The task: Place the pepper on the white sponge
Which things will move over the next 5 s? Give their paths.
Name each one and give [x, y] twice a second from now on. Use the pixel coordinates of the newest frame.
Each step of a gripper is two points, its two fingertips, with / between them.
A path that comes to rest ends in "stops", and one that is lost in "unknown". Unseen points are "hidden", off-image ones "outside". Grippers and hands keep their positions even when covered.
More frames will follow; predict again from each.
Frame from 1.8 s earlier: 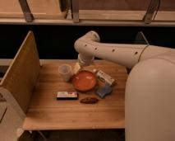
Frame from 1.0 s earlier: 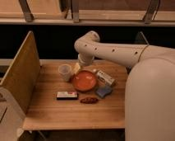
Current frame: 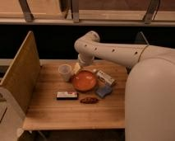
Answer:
robot's right gripper: [76, 73]/[92, 65] [78, 77]/[92, 66] [83, 85]/[93, 70] [82, 88]/[91, 72] [85, 97]/[94, 82] [84, 102]/[93, 87] [80, 104]/[88, 89] [80, 107]/[87, 93] [83, 109]/[91, 96] [82, 110]/[90, 97] [84, 110]/[90, 96]

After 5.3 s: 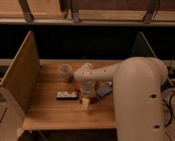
dark red pepper: [89, 100] [89, 100] [89, 100] [89, 103] [89, 106] [95, 103] [103, 97] [104, 96] [104, 95] [105, 92] [106, 89]
robot's right gripper: [86, 110]/[92, 95] [86, 109]/[91, 95] [83, 111]/[88, 97] [85, 108]/[87, 102] [87, 107]/[88, 103] [93, 103]/[95, 99] [101, 98]/[103, 95] [103, 94]/[105, 91] [102, 95]/[105, 92] [106, 93]/[109, 90] [108, 91]/[111, 88]

